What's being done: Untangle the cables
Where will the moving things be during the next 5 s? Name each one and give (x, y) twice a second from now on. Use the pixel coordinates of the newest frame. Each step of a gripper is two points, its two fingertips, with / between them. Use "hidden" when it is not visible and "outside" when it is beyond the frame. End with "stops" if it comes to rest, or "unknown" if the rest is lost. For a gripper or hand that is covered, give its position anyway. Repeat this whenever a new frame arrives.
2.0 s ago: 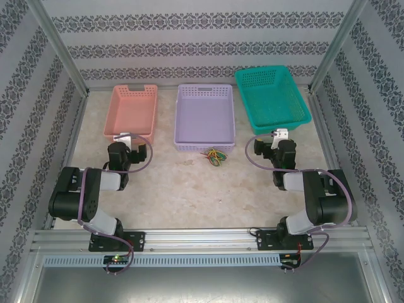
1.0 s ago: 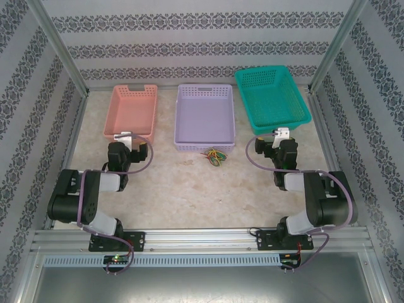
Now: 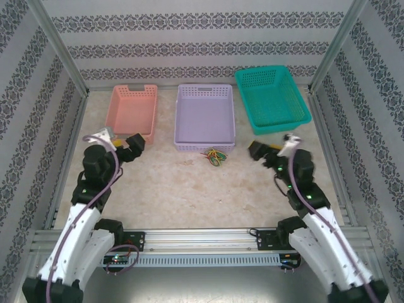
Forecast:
tangled multicolored cable bundle: (215, 157) (215, 157) (214, 157) (209, 161) (208, 170) (208, 173) (206, 172) (203, 172) (208, 172) (211, 172) (214, 168)
yellow-green cable: (215, 156) (215, 156) (214, 156) (209, 160) (208, 169) (207, 172) (206, 172) (203, 172) (208, 171) (211, 171) (214, 167)
robot's left gripper: (122, 141)/(141, 135) (163, 174)/(178, 172) (166, 177)/(178, 174) (172, 179)/(185, 176) (190, 176)/(201, 170) (197, 177)/(203, 174) (197, 174)/(197, 174) (195, 175)/(195, 175) (201, 175)/(201, 175) (204, 178)/(204, 178) (204, 183)/(218, 183)
robot's right gripper: (252, 141)/(269, 146) (220, 160)/(234, 162) (212, 164)/(220, 164) (213, 170)/(213, 170) (211, 178)/(211, 178) (207, 180)/(207, 180) (208, 177)/(215, 177) (214, 167)/(224, 175) (212, 161)/(215, 176) (215, 165)/(215, 166) (220, 158)/(220, 160)

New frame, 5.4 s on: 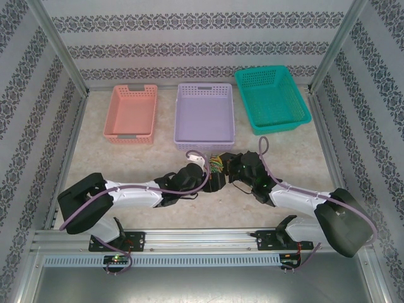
tangled multicolored cable bundle: (217, 165) (218, 161) (225, 162) (221, 156) (220, 151) (223, 151) (225, 151) (233, 156) (236, 157) (229, 157) (226, 160)
yellow-green cable: (216, 163) (218, 160) (224, 161) (221, 155) (219, 150) (222, 150) (223, 152) (231, 157) (234, 158) (227, 158) (221, 160)
robot's left gripper: (212, 177)/(224, 178) (214, 172)/(215, 172) (199, 170)/(208, 168) (216, 168)/(225, 164) (222, 159)/(227, 158) (223, 163)/(224, 163) (220, 167)/(221, 168) (208, 166)/(214, 169) (192, 170)/(205, 165) (211, 161)/(221, 158) (209, 156)/(209, 156)
robot's right gripper: (218, 158)/(218, 160) (223, 153)/(223, 155) (229, 153)/(229, 155) (223, 146)/(222, 148) (223, 147)/(223, 150) (229, 147)/(229, 149) (233, 146)/(235, 148) (234, 145)/(236, 145) (244, 143)/(245, 144) (235, 148)/(236, 149) (234, 152)/(235, 153)

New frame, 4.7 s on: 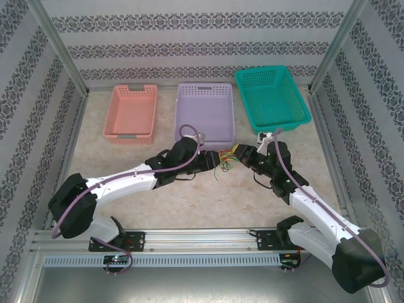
tangled multicolored cable bundle: (227, 158) (226, 162) (229, 169) (235, 169) (249, 163) (257, 162) (253, 169) (249, 171) (245, 172) (238, 174) (236, 173)
yellow-green cable: (225, 159) (219, 160) (219, 165) (210, 162) (213, 162) (213, 162) (214, 170) (215, 173) (210, 174) (206, 174) (203, 171)
robot's left gripper: (214, 160)/(220, 159) (201, 154)/(202, 154) (196, 157)/(196, 157) (173, 152)/(173, 152) (164, 158)/(164, 158) (158, 161)/(158, 160) (166, 164)/(166, 164) (174, 165)/(174, 165) (169, 168)/(169, 168) (162, 168)/(163, 168) (165, 170)/(165, 170)
robot's right gripper: (234, 149)/(235, 150) (231, 151)/(233, 152) (230, 156)/(232, 156) (243, 158)/(244, 158) (265, 157)/(266, 158) (275, 159)/(275, 161) (267, 162)/(268, 163) (267, 157)/(272, 166) (246, 174)/(255, 185) (244, 165)/(252, 174) (234, 172)/(239, 176)

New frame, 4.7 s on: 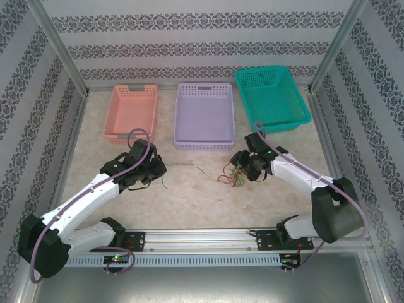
tangled multicolored cable bundle: (234, 175) (238, 172) (240, 167) (241, 163) (238, 163) (235, 163) (231, 162) (233, 162) (233, 167) (234, 164) (240, 165)
yellow-green cable: (205, 174) (203, 169) (201, 166) (199, 164) (202, 161) (200, 161) (198, 161) (196, 162) (195, 170) (196, 172) (194, 174)
robot's left gripper: (164, 170)/(164, 169) (161, 166)/(162, 166) (156, 161)/(156, 161) (154, 168)/(154, 168) (155, 161)/(168, 157) (198, 175)/(209, 165) (208, 165)/(208, 164) (196, 159)/(196, 159) (189, 156)/(198, 150) (199, 188)/(211, 176) (205, 176)/(206, 176)
robot's right gripper: (234, 164)/(244, 174) (243, 170)/(243, 170) (252, 157)/(252, 158) (244, 163)/(245, 164) (244, 161)/(245, 161) (238, 158)/(238, 159) (237, 162)/(237, 163) (239, 161)/(239, 162) (238, 166)/(238, 166) (239, 163)/(239, 164) (241, 169)/(241, 169)

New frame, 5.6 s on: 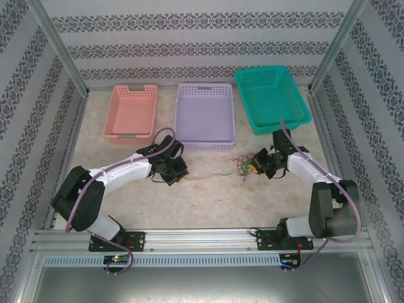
yellow-green cable: (191, 177) (179, 171) (174, 161) (160, 127) (183, 110) (194, 119) (201, 124) stops
robot's left gripper: (185, 176)/(186, 176) (164, 173)/(164, 172) (166, 155)/(166, 154) (149, 119)/(150, 119) (174, 100)/(174, 100) (196, 111)/(196, 111) (193, 119)/(194, 119) (190, 125)/(190, 125) (187, 129)/(189, 130) (188, 126)/(199, 133) (191, 110)/(203, 111)
robot's right gripper: (251, 167)/(251, 168) (265, 167)/(266, 168) (255, 162)/(264, 172) (255, 156)/(266, 166) (255, 154)/(266, 163) (258, 155)/(269, 165) (259, 160)/(270, 170) (259, 161)/(270, 171) (258, 162)/(269, 172) (255, 157)/(267, 167) (241, 135)/(249, 144)

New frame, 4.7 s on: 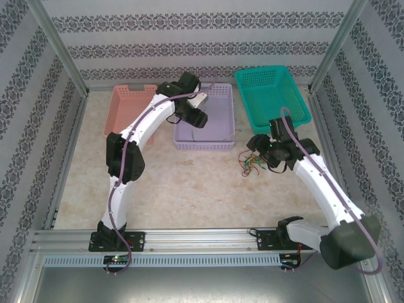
robot's left gripper: (190, 118)/(202, 125) (186, 119)/(198, 118) (174, 132)/(185, 129) (173, 136)/(182, 134) (173, 136)/(182, 134) (173, 136)/(181, 134) (170, 137)/(182, 134) (181, 150)/(190, 148) (196, 160)/(204, 158) (205, 156)/(215, 155) (229, 157)/(239, 159)
robot's right gripper: (251, 147)/(263, 157) (239, 133)/(244, 141) (237, 128)/(240, 137) (237, 127)/(238, 132) (234, 118)/(234, 119) (222, 130)/(223, 130) (219, 117)/(229, 125) (268, 150)/(275, 159) (260, 151)/(263, 164) (258, 154)/(259, 155) (250, 148)/(251, 149)

